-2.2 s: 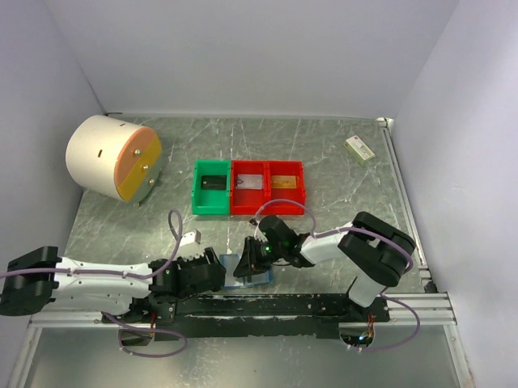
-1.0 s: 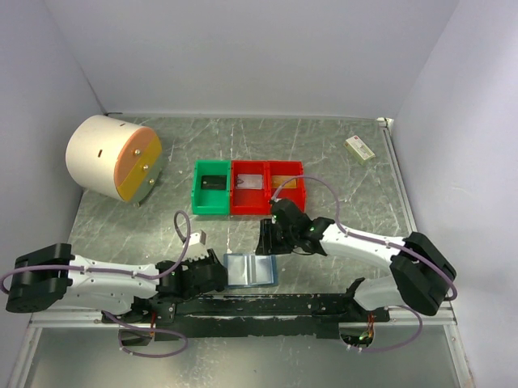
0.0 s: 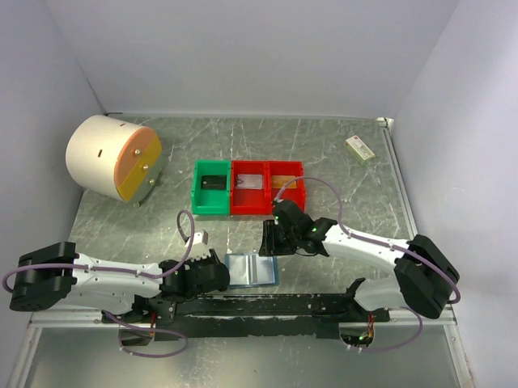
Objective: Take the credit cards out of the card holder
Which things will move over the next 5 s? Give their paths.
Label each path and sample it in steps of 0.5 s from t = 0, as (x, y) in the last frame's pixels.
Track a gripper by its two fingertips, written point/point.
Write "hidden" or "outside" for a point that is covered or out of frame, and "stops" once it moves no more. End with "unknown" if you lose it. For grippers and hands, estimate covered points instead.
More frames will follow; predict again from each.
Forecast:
robot's right gripper: (260, 254)/(271, 253) (259, 258)/(267, 257) (259, 257)/(268, 257) (262, 255)/(272, 254) (258, 257)/(267, 256) (259, 257)/(268, 256) (259, 256)/(267, 256) (261, 256)/(269, 257) (260, 258)/(267, 258) (260, 258)/(265, 259) (250, 257)/(256, 258)

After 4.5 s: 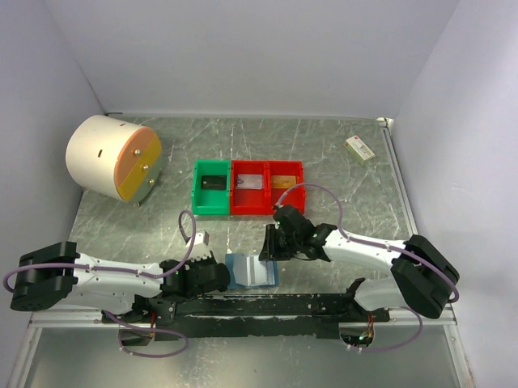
robot's left gripper: (223, 272)/(223, 272) (223, 272)/(224, 272) (222, 271)/(223, 271) (215, 270)/(232, 265) (224, 263)/(241, 260) (237, 265)/(245, 265) (232, 271)/(237, 270) (232, 272)/(235, 272) stops
robot's right gripper: (260, 258)/(266, 259) (250, 257)/(256, 258) (236, 264)/(243, 264) (244, 256)/(251, 255) (251, 259)/(256, 259) (250, 261)/(254, 261) (250, 265)/(254, 266) (246, 267)/(250, 267) (246, 266)/(250, 266) (249, 268)/(250, 268) (251, 266)/(252, 266)

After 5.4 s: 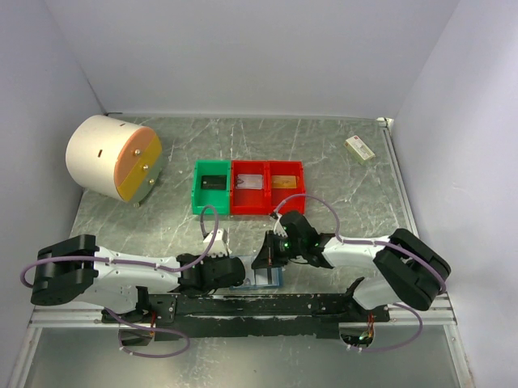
robot's left gripper: (232, 274)/(234, 273) (232, 274)/(234, 273) (232, 274)/(234, 273) (241, 269)/(251, 268) (238, 272)/(243, 271) stops

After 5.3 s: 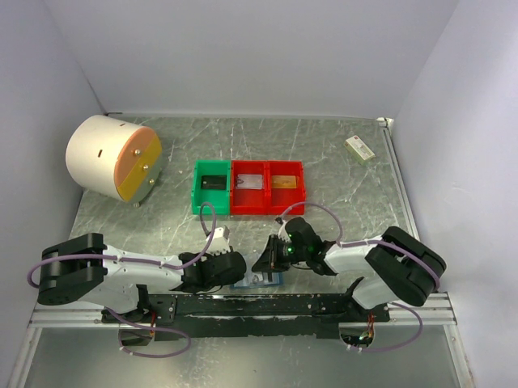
silver credit card with black stripe: (263, 271) (263, 270) (263, 270) (262, 270) (262, 227) (288, 177) (265, 174) hidden hidden hidden hidden
robot's left gripper: (242, 270)/(242, 270) (241, 270)/(241, 270) (236, 272)/(236, 272) (235, 269)/(241, 268) (218, 243)/(236, 240) (185, 210)/(209, 203) (178, 206)/(203, 205) (162, 203)/(188, 200) (157, 204)/(184, 200) (154, 204)/(181, 200) (152, 204)/(179, 200)
robot's right gripper: (252, 269)/(254, 269) (257, 263)/(258, 263) (258, 264)/(259, 264) (254, 263)/(255, 263) (263, 228)/(263, 228) (288, 176)/(288, 176) (253, 178)/(254, 177) (252, 182)/(253, 181) (250, 178)/(250, 177) (251, 176)/(251, 174) (251, 180)/(252, 175)

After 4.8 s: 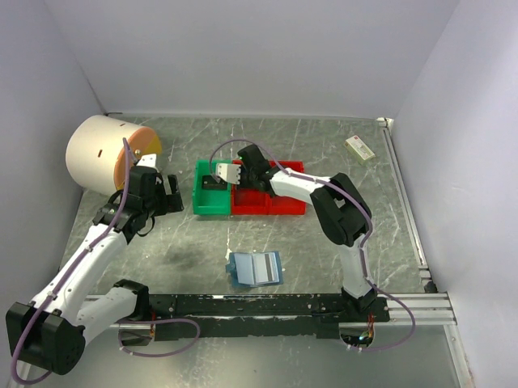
blue card holder: (255, 269) (255, 269) (255, 269) (255, 269) (255, 269) (256, 269) (256, 269) (257, 269) (254, 266) (243, 260) (236, 255)
robot's left gripper: (153, 204)/(180, 200) (152, 205)/(179, 200) (152, 205)/(179, 200) (153, 206)/(180, 201) (175, 199)/(198, 195) (235, 234)/(254, 235) (226, 259)/(249, 259) (226, 264)/(241, 262) (237, 259)/(238, 259) (218, 254)/(219, 253) (198, 244)/(217, 238)
robot's right gripper: (252, 178)/(252, 176) (252, 185)/(253, 176) (253, 186)/(254, 175) (251, 185)/(254, 171) (249, 177)/(265, 170) (261, 222)/(272, 223) (270, 244)/(282, 247) (266, 251)/(276, 254) (266, 254)/(275, 256) (258, 249)/(267, 250) (248, 244)/(256, 245)

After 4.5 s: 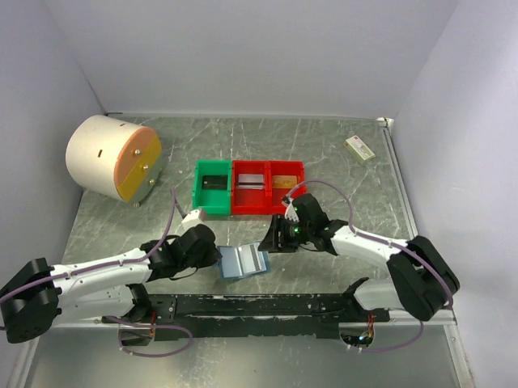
blue card holder: (244, 260) (237, 256) (233, 253) stops
robot's left gripper: (219, 254)/(220, 254) (198, 245)/(217, 239) (221, 238)/(236, 234) (224, 252)/(234, 249) (223, 254)/(231, 251) (224, 253)/(232, 251) (224, 254)/(231, 251) (225, 253)/(232, 250) (228, 253)/(230, 252) stops
robot's right gripper: (259, 248)/(268, 250) (248, 245)/(256, 245) (246, 244)/(253, 245) (247, 245)/(253, 246) (245, 247)/(249, 248) (246, 246)/(251, 247) (242, 245)/(247, 246) stops

